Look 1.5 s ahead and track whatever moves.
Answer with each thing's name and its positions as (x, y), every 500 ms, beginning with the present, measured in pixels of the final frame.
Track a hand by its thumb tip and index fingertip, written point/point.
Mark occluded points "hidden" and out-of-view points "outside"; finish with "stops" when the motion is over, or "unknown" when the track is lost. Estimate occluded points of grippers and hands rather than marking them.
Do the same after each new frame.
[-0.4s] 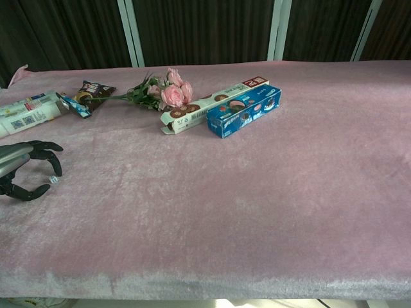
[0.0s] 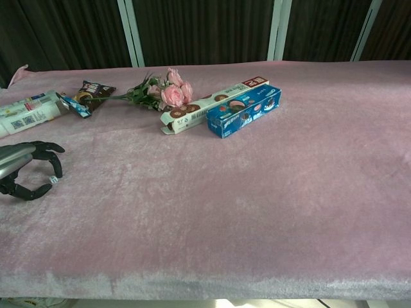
small white die: (53, 180) (56, 178) (59, 148) (64, 208)
robot hand: (51, 185)/(60, 176) (54, 182)/(60, 176) (57, 152)/(64, 145) (39, 147)/(57, 99)

